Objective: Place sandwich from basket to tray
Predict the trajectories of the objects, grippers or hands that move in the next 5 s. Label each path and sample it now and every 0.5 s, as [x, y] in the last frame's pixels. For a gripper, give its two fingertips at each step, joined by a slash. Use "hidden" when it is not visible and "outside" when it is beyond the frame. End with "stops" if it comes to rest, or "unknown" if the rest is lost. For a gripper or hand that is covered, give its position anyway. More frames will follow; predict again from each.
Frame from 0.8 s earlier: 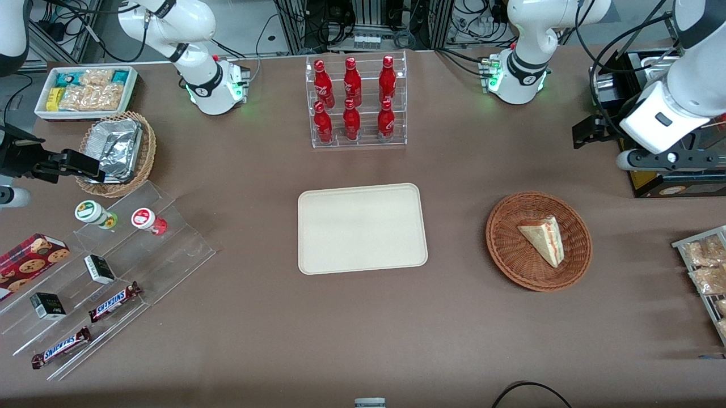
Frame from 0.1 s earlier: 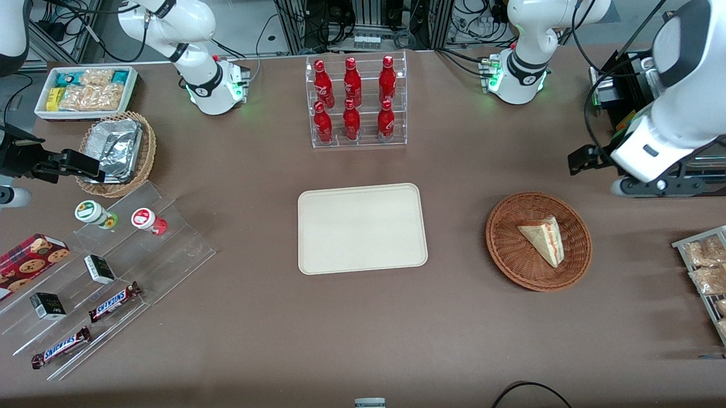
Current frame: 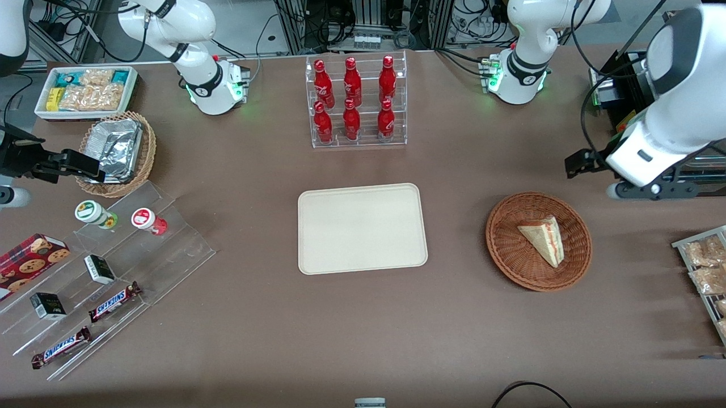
triangular sandwich: [544, 239] [544, 239] [544, 239] [544, 239] [544, 239] [544, 239] [544, 239] [536, 237] [497, 234] [445, 232] [392, 229]
gripper: [570, 174]/[613, 174] [547, 200]/[584, 200] [533, 212]/[566, 211] [539, 222]/[569, 211] [536, 232]/[561, 216] [534, 236]/[558, 219] [536, 235]/[552, 224] [539, 227]/[545, 223] [495, 220]/[500, 218] [435, 213]/[440, 212] [386, 212]/[391, 211]

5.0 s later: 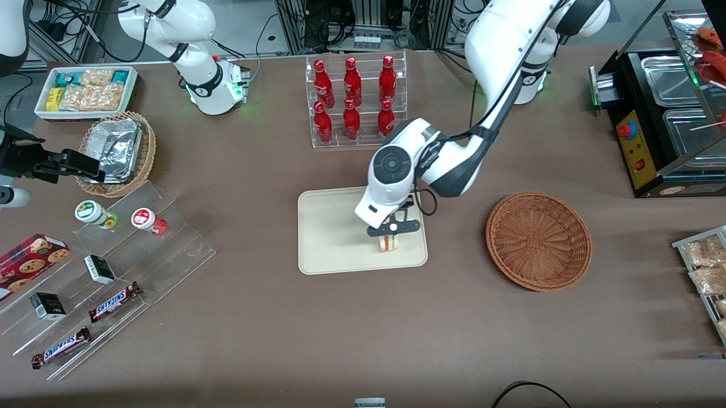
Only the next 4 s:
triangular sandwich: [388, 229] [368, 229] stops
gripper: [384, 212]/[389, 212] [364, 214]/[369, 213] [363, 217]/[371, 215] [351, 221]/[380, 216] [367, 226]/[401, 218] [436, 233]/[473, 231] [489, 208]/[528, 209] [549, 176]/[591, 178] [581, 147]/[627, 148]

